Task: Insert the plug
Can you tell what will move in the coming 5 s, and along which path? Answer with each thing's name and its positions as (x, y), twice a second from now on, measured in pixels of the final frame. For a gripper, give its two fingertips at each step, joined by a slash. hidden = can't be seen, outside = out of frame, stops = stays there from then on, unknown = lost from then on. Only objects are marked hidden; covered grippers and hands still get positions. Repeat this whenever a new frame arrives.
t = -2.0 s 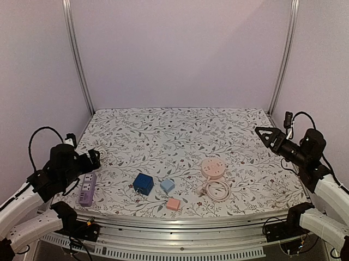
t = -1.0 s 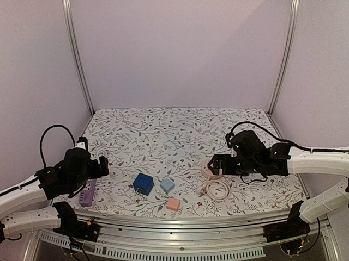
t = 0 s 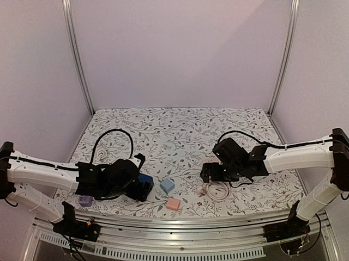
dark blue cube adapter: (143, 184) (143, 184) (144, 184) (145, 183) (148, 182) (154, 177) (169, 171) (184, 177) (186, 176) (184, 175) (185, 173)
robot's left gripper: (132, 179)/(152, 188) (133, 180)/(150, 188) (134, 181)/(148, 188) (136, 180)/(149, 187) (138, 179)/(151, 185) (144, 172)/(156, 179) (162, 165)/(171, 177) (178, 168)/(182, 184) (180, 166)/(183, 182) (177, 164)/(179, 181) (177, 163)/(180, 180)
robot's right gripper: (201, 175)/(222, 175) (201, 173)/(222, 174) (201, 173)/(222, 173) (201, 173)/(221, 173) (200, 173)/(220, 173) (198, 165)/(217, 165) (192, 158)/(208, 157) (186, 160)/(200, 161) (190, 167)/(198, 173) (191, 167)/(200, 175) (191, 164)/(196, 175)

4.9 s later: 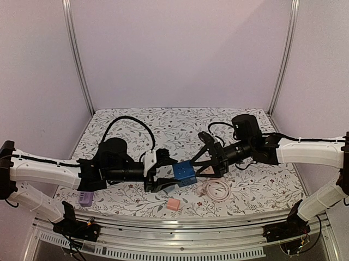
dark blue cube adapter: (185, 173) (186, 172) (189, 172) (191, 171) (193, 170) (199, 164) (205, 155) (206, 153) (210, 152) stops
robot's left gripper: (177, 163)/(180, 181) (178, 161)/(181, 179) (182, 161)/(185, 178) (184, 162)/(187, 179) (171, 148)/(180, 173) (150, 144)/(165, 164) (131, 146)/(150, 159) (126, 148)/(146, 157) (124, 149)/(144, 157) (122, 151)/(142, 159) (121, 151)/(141, 158)
robot's right gripper: (191, 164)/(196, 175) (191, 165)/(195, 177) (191, 168)/(196, 180) (190, 173)/(195, 180) (190, 171)/(197, 177) (199, 165)/(209, 167) (203, 157)/(215, 156) (203, 157)/(216, 154) (206, 155)/(219, 152) stops

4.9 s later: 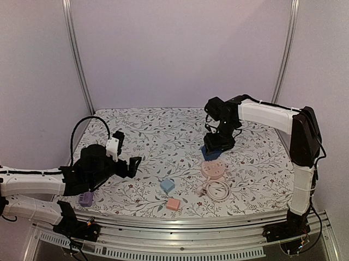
dark blue cube adapter: (212, 151) (212, 155) (212, 159) (212, 161) stops
robot's right gripper: (207, 154)/(220, 152) (206, 157)/(219, 156) (208, 161)/(221, 160) (208, 164)/(220, 162) stops

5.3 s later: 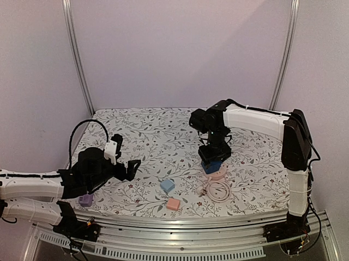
robot's left gripper: (121, 154)/(140, 161) (121, 153)/(140, 161) (121, 154)/(140, 162) (121, 154)/(140, 162) (121, 154)/(140, 162) (120, 154)/(139, 162) (121, 154)/(140, 162) (126, 157)/(144, 165) (146, 173)/(159, 182) (159, 183)/(169, 191) (163, 185)/(170, 191)
robot's right gripper: (207, 167)/(221, 162) (207, 165)/(221, 161) (207, 165)/(221, 162) (206, 168)/(220, 163) (206, 168)/(220, 164) (207, 166)/(220, 161) (202, 161)/(223, 154) (201, 141)/(223, 137) (206, 151)/(229, 145) (209, 145)/(231, 141) (210, 148)/(232, 144)

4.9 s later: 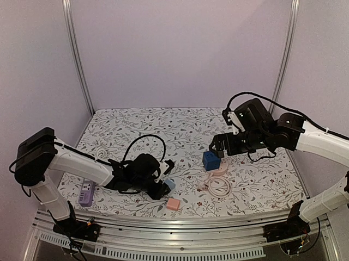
light blue plug: (168, 185) (170, 185) (171, 181) (170, 173) (173, 169) (174, 169) (175, 167) (176, 164) (179, 166) (187, 173) (190, 180)
robot's left gripper: (162, 185)/(170, 191) (164, 183)/(171, 190) (165, 182)/(171, 188) (165, 172)/(172, 178) (168, 170)/(174, 175) (169, 170)/(175, 175) (170, 169)/(177, 174) (170, 165)/(177, 170) (166, 165)/(182, 181) (167, 168)/(174, 193) (175, 172)/(179, 193)
robot's right gripper: (210, 148)/(232, 144) (210, 149)/(231, 145) (207, 149)/(228, 146) (195, 145)/(212, 147) (178, 154)/(193, 157) (170, 159)/(183, 162) (170, 161)/(179, 164) (172, 164)/(176, 165) (175, 166)/(180, 166) (184, 175)/(189, 174) (186, 181)/(190, 180)

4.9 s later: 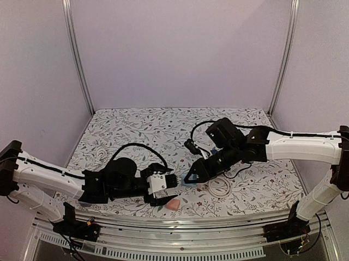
light blue plug: (189, 181) (191, 179) (190, 175) (190, 170) (190, 169) (191, 170) (192, 171) (195, 170) (202, 160) (223, 148) (241, 146)
robot's left gripper: (173, 171)/(177, 195) (185, 172)/(187, 189) (186, 175)/(188, 188) (184, 168)/(188, 180) (186, 169)/(191, 180) (186, 167)/(192, 178) (186, 167)/(192, 178) (171, 158)/(187, 182) (157, 159)/(175, 181) (154, 157)/(174, 176) (167, 146)/(188, 160)
robot's right gripper: (186, 181)/(190, 180) (185, 182)/(189, 181) (184, 182)/(189, 181) (182, 170)/(194, 169) (184, 168)/(193, 168) (185, 170)/(195, 169) (188, 172)/(193, 172) (189, 169)/(195, 169) (199, 159)/(205, 158) (223, 142)/(230, 142) (237, 145)/(244, 145)

